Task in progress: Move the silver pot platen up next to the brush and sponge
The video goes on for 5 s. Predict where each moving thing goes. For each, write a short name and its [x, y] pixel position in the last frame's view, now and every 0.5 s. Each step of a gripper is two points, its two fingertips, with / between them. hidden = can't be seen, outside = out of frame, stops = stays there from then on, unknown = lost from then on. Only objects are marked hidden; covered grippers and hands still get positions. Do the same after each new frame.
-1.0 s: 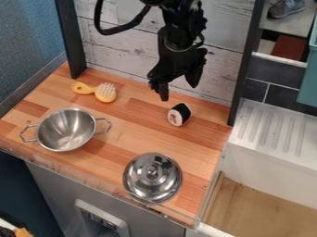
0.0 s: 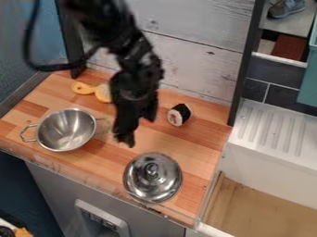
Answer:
silver two-handled pot: [66, 130] [66, 130] [66, 130] [66, 131] [73, 127] [82, 123] [87, 123] [112, 112] [138, 101] [148, 97] [149, 98]
black robot gripper: [131, 146]/[151, 120] [115, 153]/[129, 125] [99, 159]/[107, 129] [89, 161]/[91, 134] [85, 156]/[85, 140] [86, 150]/[86, 142] [88, 148]/[89, 142] [111, 136]/[112, 130] [133, 124]/[135, 118] [143, 121]/[146, 112] [142, 125]/[148, 109]

